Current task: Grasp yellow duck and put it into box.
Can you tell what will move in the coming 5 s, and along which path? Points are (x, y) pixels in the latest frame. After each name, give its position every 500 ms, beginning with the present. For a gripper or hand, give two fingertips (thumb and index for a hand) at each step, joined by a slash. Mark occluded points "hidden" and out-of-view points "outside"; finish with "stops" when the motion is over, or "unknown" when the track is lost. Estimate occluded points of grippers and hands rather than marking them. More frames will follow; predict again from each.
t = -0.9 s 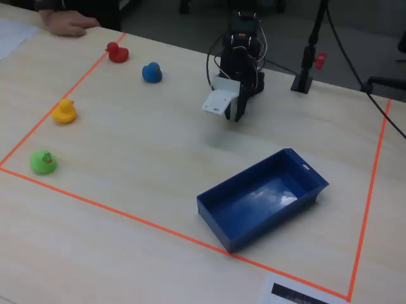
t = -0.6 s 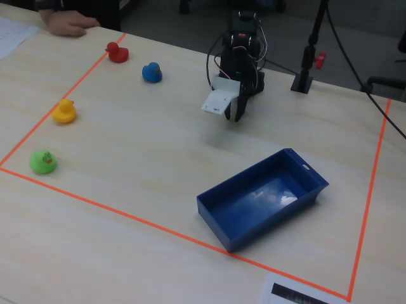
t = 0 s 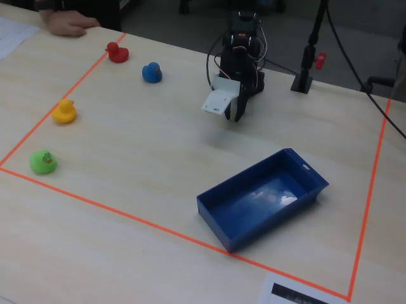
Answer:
gripper: (231, 121)/(234, 122) (231, 121)/(234, 122) (231, 121)/(234, 122) (232, 121)/(232, 121) (209, 128)/(209, 128) (126, 83)/(126, 83) (110, 86)/(110, 86) (89, 86)/(89, 89) (82, 96)/(82, 103) (69, 100)/(69, 109) (59, 98)/(58, 107)

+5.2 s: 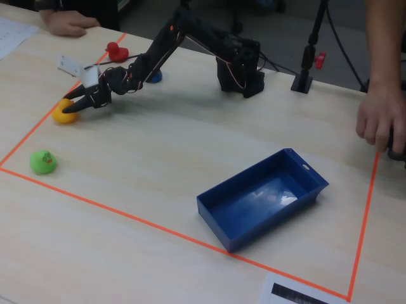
yellow rubber duck: (65, 112) (60, 106) (110, 104) (210, 124) (277, 142) (285, 181) (274, 184) (263, 187) (252, 190) stops
human hand on the right: (405, 139)/(398, 152) (405, 129)/(404, 137) outside outside outside outside outside outside outside outside outside
gripper: (60, 101)/(59, 110) (57, 99)/(57, 101) (109, 101)/(109, 102) (201, 124)/(203, 125) (272, 141)/(276, 141) (278, 184)/(282, 184) (243, 191)/(253, 193) (215, 154)/(219, 154) (223, 114)/(223, 114) (227, 120)/(227, 120) (226, 120)/(226, 120)

